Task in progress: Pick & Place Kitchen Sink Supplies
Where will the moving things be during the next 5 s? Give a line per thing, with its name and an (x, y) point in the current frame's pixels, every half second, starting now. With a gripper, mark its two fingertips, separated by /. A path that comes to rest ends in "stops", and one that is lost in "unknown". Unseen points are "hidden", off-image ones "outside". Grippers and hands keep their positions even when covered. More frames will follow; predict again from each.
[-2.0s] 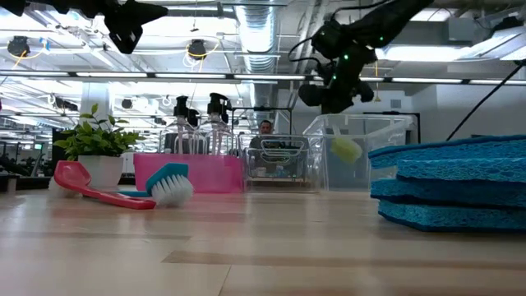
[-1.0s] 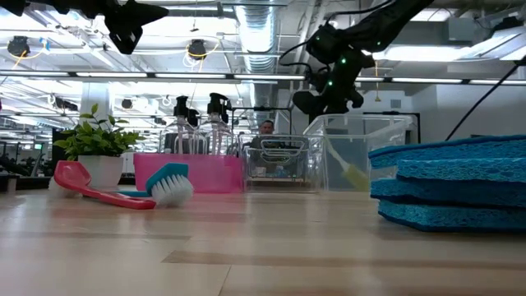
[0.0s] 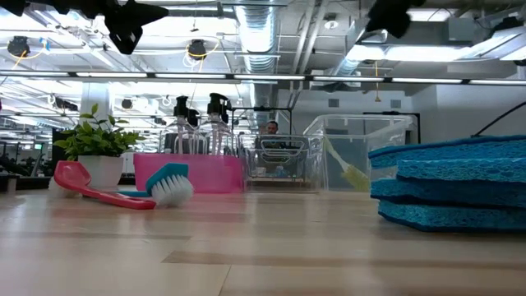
robot's right gripper: (367, 22)/(364, 33) (374, 17)/(375, 30) (410, 51)/(422, 60) (429, 65)/(446, 72) (434, 124)/(454, 127) (432, 166)/(451, 164) (435, 158)/(446, 158) (431, 192)/(439, 194) (431, 194)/(446, 196) (428, 182)/(450, 183) (421, 192)/(450, 193)

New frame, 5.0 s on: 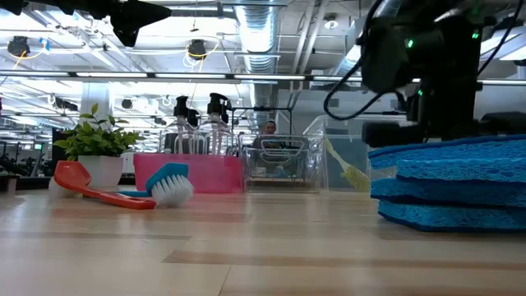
red dish brush: hidden hidden hidden hidden (431, 113) (352, 13) (337, 2) (324, 16) (335, 65) (351, 118) (358, 150)
robot's left gripper: (171, 13)/outside (171, 12)/outside (171, 13)/outside (171, 13)/outside (171, 13)/outside (170, 12)/outside outside (173, 17)/outside (179, 36)/(174, 9) stops
robot's right gripper: (421, 192)/(450, 193) (431, 220)/(454, 219) (426, 196)/(435, 197) (432, 185)/(441, 186) (406, 130)/(413, 134) outside/(313, 9) outside (304, 10)/(306, 14) (328, 66)/(331, 67) (336, 112)/(340, 112) (337, 117)/(347, 116)

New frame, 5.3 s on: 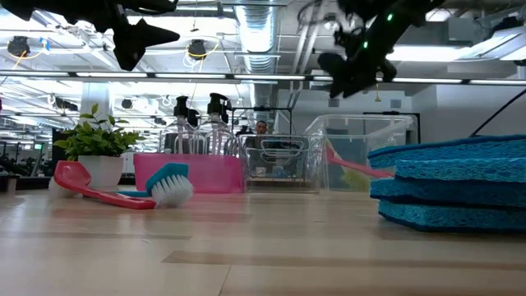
red dish brush: (95, 188) (95, 188) (95, 188) (95, 188) (95, 188) (98, 190) (100, 191) (96, 190) (86, 189) stops
robot's left gripper: (179, 37)/(175, 10) (172, 26)/outside (157, 46)/(142, 17) (129, 106)/(107, 95) (148, 155)/(125, 155) (144, 193)/(120, 199) (142, 195)/(119, 200) (133, 197)/(126, 198) (141, 171)/(141, 171) (152, 169)/(138, 169) (151, 203)/(133, 206)
robot's right gripper: (332, 97)/(343, 98) (335, 6)/(330, 22) outside/(333, 4) outside outside outside outside outside outside outside outside

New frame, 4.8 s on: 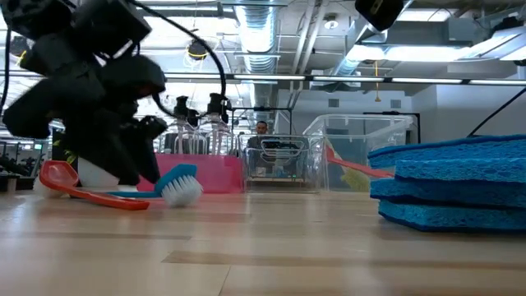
blue dish brush: (146, 190) (148, 190) (154, 150) (171, 4) (171, 1) (170, 0) (190, 0) (224, 0) (237, 0) (235, 0) hidden
red dish brush: (85, 188) (83, 187) (44, 194) stops
robot's left gripper: (155, 184)/(135, 186) (146, 200)/(137, 201) (162, 158)/(156, 157) outside outside outside outside outside stops

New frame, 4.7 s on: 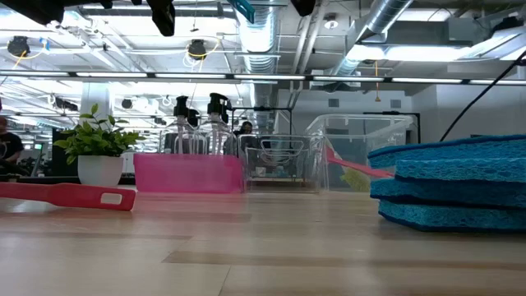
blue dish brush: (235, 0) hidden hidden hidden (252, 1) (251, 2) (251, 2) hidden hidden hidden (343, 33)
robot's right gripper: outside outside outside/(228, 1) outside outside outside outside outside outside outside (358, 45)/(361, 47)

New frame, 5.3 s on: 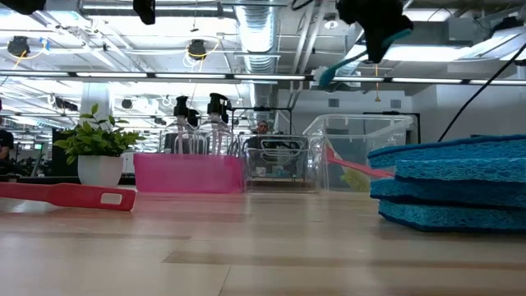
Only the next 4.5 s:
blue dish brush: (358, 58) (360, 88) (368, 119) hidden hidden hidden hidden hidden hidden hidden
red dish brush: (44, 194) (44, 194) (44, 194) (44, 194) (44, 194) (44, 194) (45, 191) (48, 186) (51, 181) (116, 114)
robot's left gripper: outside outside outside outside (175, 36)/(165, 17) (93, 107)/(69, 91) (21, 179)/outside (20, 199)/outside outside (103, 128)/(101, 127)
robot's right gripper: (373, 65)/(376, 67) (368, 95)/(373, 96) (369, 118)/(375, 118) (368, 113)/(380, 113) (346, 51)/(358, 56) (346, 1)/(353, 13) (333, 8)/(340, 20) (328, 12)/(335, 24) (319, 10)/(325, 23) (299, 11)/(305, 24)

